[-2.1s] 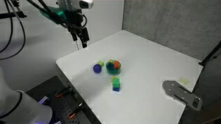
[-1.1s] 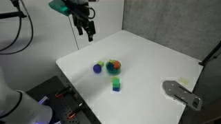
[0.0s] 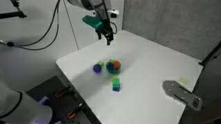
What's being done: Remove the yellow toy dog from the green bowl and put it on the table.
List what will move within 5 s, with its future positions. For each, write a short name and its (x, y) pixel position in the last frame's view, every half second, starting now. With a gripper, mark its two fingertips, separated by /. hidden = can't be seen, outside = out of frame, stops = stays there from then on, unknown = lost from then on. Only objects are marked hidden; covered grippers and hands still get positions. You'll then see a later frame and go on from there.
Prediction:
gripper: (108, 45)/(100, 40) (116, 46)/(107, 42) (118, 46)/(109, 43) (118, 50)/(110, 47) (121, 55)/(113, 52) (121, 62)/(114, 58) (120, 66)/(112, 62) (120, 65)/(113, 61) (120, 65)/(113, 62) (120, 66)/(114, 62) (118, 67)/(111, 63)

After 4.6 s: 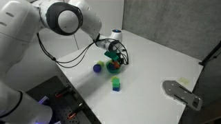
orange toy: (116, 64) (114, 64) (113, 64) (113, 62) (115, 62) (111, 61) stops
dark blue block: (111, 66) (109, 67) (108, 66) (107, 62) (112, 65) (114, 65) stops
gripper: (120, 66)/(114, 62) (117, 67)/(111, 63) (116, 67)/(113, 65) (115, 64)/(113, 62) (114, 57)/(114, 57) (116, 59)/(112, 57) (114, 63)/(107, 58) (111, 66)/(105, 60) (109, 67)/(104, 61) (110, 67)/(106, 61) (109, 66)/(107, 63)

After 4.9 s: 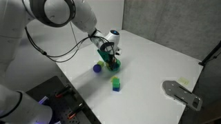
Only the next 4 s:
yellow toy dog: (109, 64) (110, 63) (114, 59) (118, 57) (122, 66) (126, 75) (127, 83) (125, 90) (123, 98)
dark blue block: (115, 65) (116, 61) (116, 59) (115, 61) stops
gripper: (109, 66)/(107, 62) (109, 64)/(108, 63) (110, 57)/(109, 56) (114, 54)/(113, 53) (118, 61)/(117, 59) (123, 73)/(123, 72) (126, 79)/(124, 73) (121, 66)/(114, 58) (112, 52)/(104, 46)

